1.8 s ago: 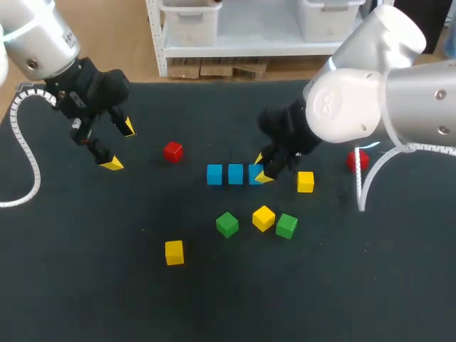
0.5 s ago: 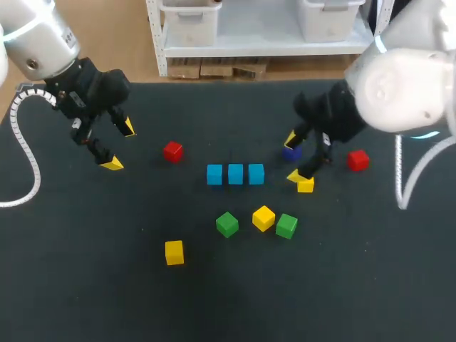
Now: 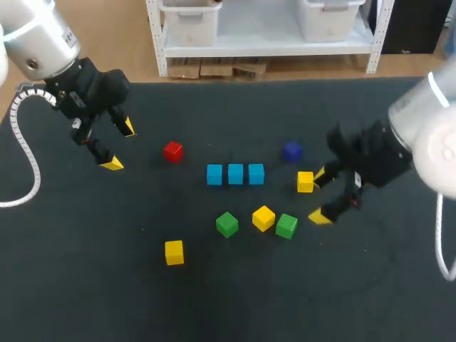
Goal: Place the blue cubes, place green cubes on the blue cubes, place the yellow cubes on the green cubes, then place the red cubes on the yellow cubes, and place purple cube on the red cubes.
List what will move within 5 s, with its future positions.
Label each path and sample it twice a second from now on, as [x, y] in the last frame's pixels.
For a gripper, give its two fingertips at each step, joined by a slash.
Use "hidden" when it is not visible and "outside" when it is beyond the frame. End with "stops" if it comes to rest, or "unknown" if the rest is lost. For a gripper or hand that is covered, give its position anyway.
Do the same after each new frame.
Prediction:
green cube: [286, 227] [286, 227] [286, 227] [286, 227] [289, 219] [295, 200] [301, 180] [279, 169] [259, 160] [252, 162] [249, 163]
robot's right gripper: [313, 217]/[316, 185] [302, 248]/[309, 211] [293, 250]/[303, 214] [287, 245]/[297, 210] [290, 232]/[294, 220] [293, 222]/[295, 210] [306, 185]/[306, 173] [287, 160]/[286, 148] [264, 165]/[263, 155] [256, 165]/[255, 155] [255, 166]/[255, 157]

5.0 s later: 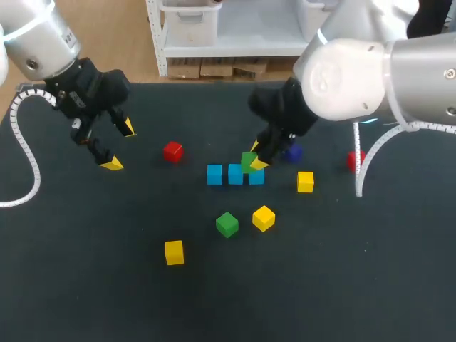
robot's right gripper: [255, 166]/[255, 157] [253, 168]/[253, 158] [253, 168]/[253, 159] [253, 167]/[253, 158] [253, 167]/[252, 158] [252, 171]/[251, 154] [254, 176]/[253, 149] [253, 172]/[251, 145] stops

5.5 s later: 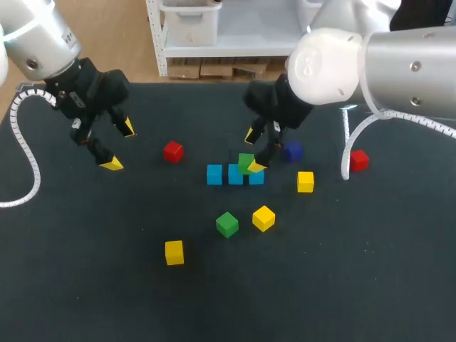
robot's left gripper: [130, 135]/[119, 166] [130, 135]/[119, 166] [130, 135]/[119, 166] [130, 135]/[119, 166] [162, 132]/[139, 165] [199, 157]/[170, 191] [226, 180]/[198, 213] [234, 192]/[209, 222] [237, 207]/[209, 236] [237, 209]/[214, 232] [232, 214]/[222, 223]
robot's right gripper: [252, 170]/[249, 143] [270, 166]/[267, 139] [308, 171]/[302, 142] [331, 178]/[321, 147] [333, 175]/[322, 144] stops

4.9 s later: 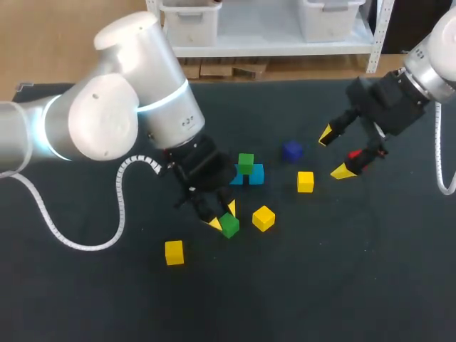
green cube: [228, 225] [214, 190] [211, 165] [220, 159] [223, 159] [224, 160] stops
robot's left gripper: [232, 216]/[221, 226] [218, 179]/[211, 189] [207, 157]/[204, 167] [219, 150]/[217, 160] [220, 152]/[219, 162] [221, 154]/[220, 164] stops

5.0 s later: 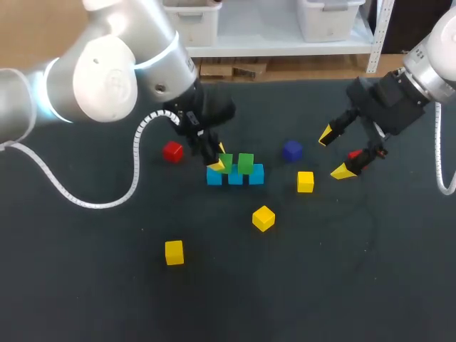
robot's left gripper: [221, 157]/[220, 167] [222, 155]/[221, 169] [222, 157]/[221, 167] [221, 156]/[220, 171] [222, 148]/[219, 177] [230, 144]/[226, 173] [236, 142]/[232, 171] stops

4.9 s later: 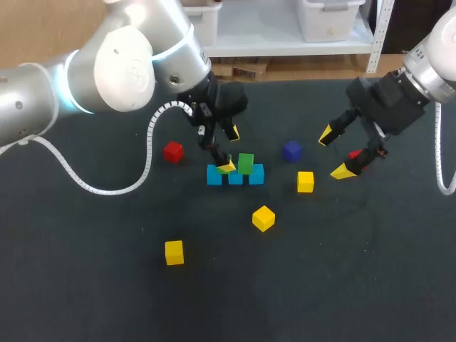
yellow cube: [306, 182] [306, 182] [306, 182] [306, 182] [306, 182] [305, 181] [305, 181] [305, 181] [293, 156] [280, 137] [260, 143]
robot's left gripper: [235, 140]/[231, 168] [233, 135]/[228, 163] [208, 135]/[200, 165] [178, 140]/[167, 173] [165, 140]/[153, 175] stops
robot's right gripper: [333, 175]/[322, 144] [333, 175]/[322, 144] [333, 175]/[322, 144] [333, 175]/[322, 144] [333, 175]/[323, 143] [319, 194]/[312, 162] [314, 192]/[310, 165] [306, 187]/[305, 176] [305, 159]/[305, 149] [277, 142]/[278, 131] [246, 147]/[247, 137]

